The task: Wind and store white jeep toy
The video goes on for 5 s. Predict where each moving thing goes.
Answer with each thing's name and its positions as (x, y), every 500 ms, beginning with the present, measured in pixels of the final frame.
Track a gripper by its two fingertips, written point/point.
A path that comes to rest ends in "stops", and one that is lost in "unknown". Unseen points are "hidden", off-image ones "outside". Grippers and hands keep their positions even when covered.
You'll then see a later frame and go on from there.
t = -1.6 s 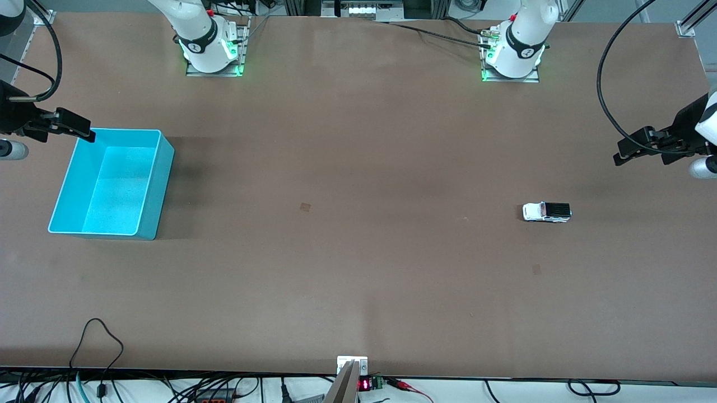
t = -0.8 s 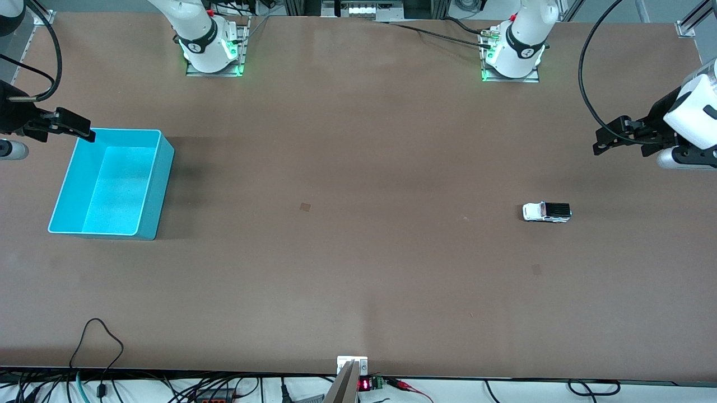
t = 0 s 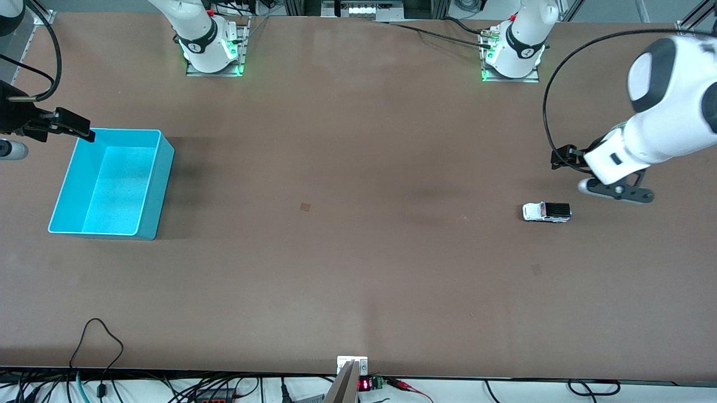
robot's left gripper: (554, 165)/(591, 173) (558, 168)/(585, 190) (557, 183)/(570, 212) (557, 190)/(563, 220) (556, 192)/(559, 221) (555, 194)/(558, 222) (553, 193)/(556, 222) (553, 193)/(556, 221) (552, 194)/(553, 220) (551, 200)/(552, 218) (553, 201)/(554, 216)

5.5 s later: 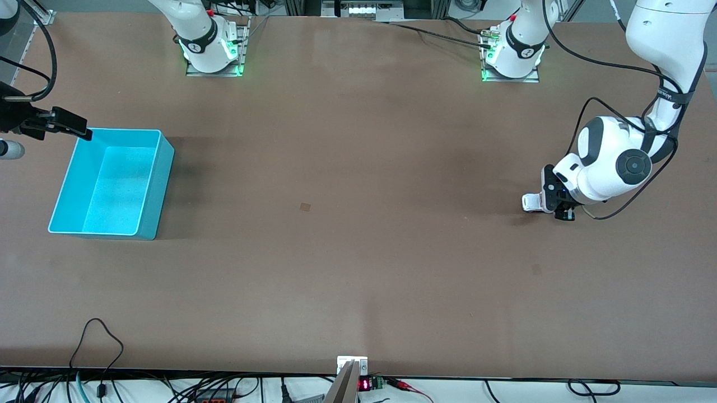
white toy jeep with black roof: (546, 203) (543, 202) (542, 203) (544, 203) (545, 203) (547, 203) (562, 203) (576, 203) (586, 202) (595, 201) (604, 201)
robot's left gripper: (550, 194)/(551, 209) (546, 192)/(548, 207) (545, 193)/(547, 209) (545, 194)/(547, 209) (546, 194)/(548, 209) (549, 194)/(551, 209) (566, 194)/(568, 209) (579, 194)/(581, 209) (588, 193)/(591, 208) (599, 193)/(602, 208) (608, 193)/(610, 208)

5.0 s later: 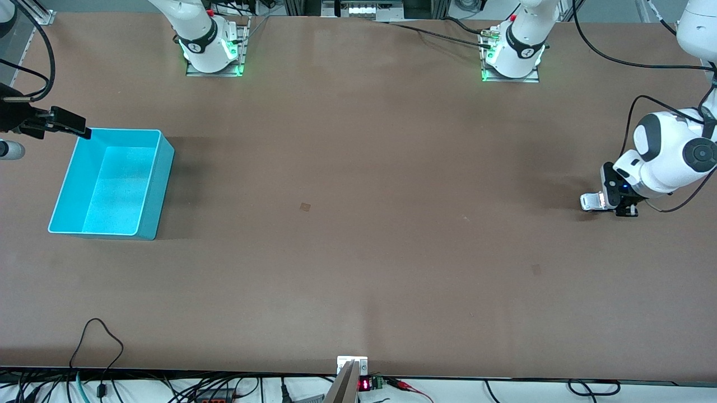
white toy jeep with black roof: (604, 201) (605, 201) (570, 200) (516, 197) (462, 193) (410, 189) (359, 185) (308, 182) (294, 180) stops
robot's left gripper: (607, 193)/(610, 208) (609, 194)/(611, 212) (613, 179)/(615, 209) (614, 171)/(617, 203) (603, 176)/(605, 209) (594, 179)/(597, 212) (582, 181)/(589, 215) (569, 185)/(584, 219) (549, 189)/(573, 220) (542, 192)/(574, 216) (586, 207)/(629, 220)
robot's right gripper: (44, 135)/(87, 135) (45, 135)/(88, 135) (45, 135)/(88, 135) (45, 135)/(88, 135) (45, 135)/(88, 135) (46, 135)/(89, 135) (47, 135)/(90, 135) (55, 139)/(97, 139) (63, 142)/(103, 142) (70, 142)/(108, 143) (78, 139)/(115, 145)

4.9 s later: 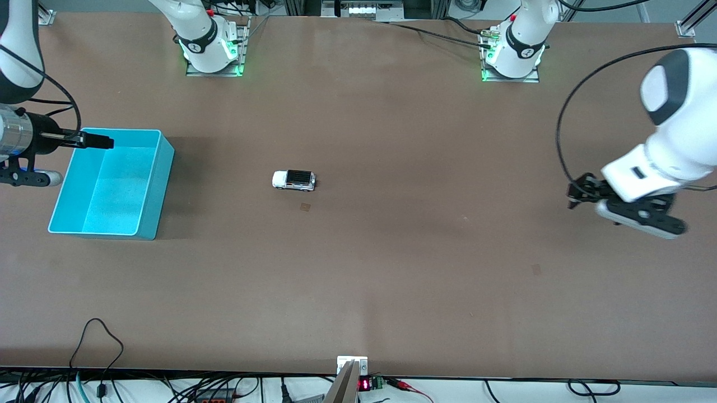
robot's left gripper: (572, 205)/(614, 220) (610, 204)/(653, 209) (620, 184)/(662, 184) (625, 183)/(668, 182) (622, 177)/(665, 177) (626, 168)/(670, 168) (628, 170)/(671, 170) (624, 172)/(667, 172) stops
robot's right gripper: (74, 140)/(111, 144) (108, 130)/(141, 143) (168, 122)/(193, 146) (227, 121)/(239, 151) (265, 138)/(266, 168) (278, 148)/(276, 177) (289, 157)/(286, 185) (295, 160)/(293, 188) (295, 162)/(293, 188) (295, 169)/(295, 184) (287, 167)/(289, 182)

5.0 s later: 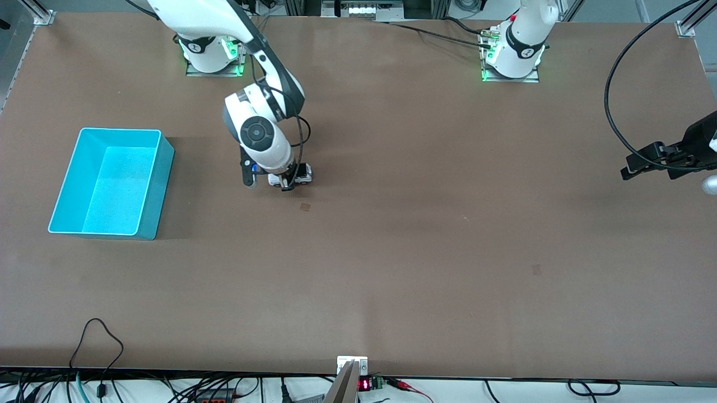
white toy jeep with black roof: (290, 175) (241, 162) (159, 149) (113, 153) (97, 160) (107, 171) (116, 182) (124, 185) (131, 182) stops
robot's right gripper: (289, 167)/(291, 182) (236, 154)/(244, 169) (151, 143)/(164, 155) (89, 143)/(106, 150) (84, 158)/(102, 163) (94, 173)/(111, 177) (108, 182)/(124, 185) (117, 186)/(133, 186) (126, 181)/(142, 181) stops

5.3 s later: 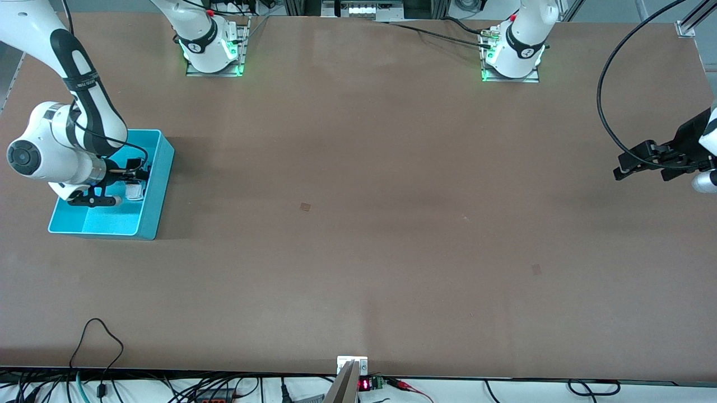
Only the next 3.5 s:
robot's right gripper: (121, 178)/(146, 179) (96, 184)/(127, 184) (70, 173)/(106, 172) (31, 165)/(76, 164) (14, 155)/(63, 153) (35, 159)/(83, 156) stops

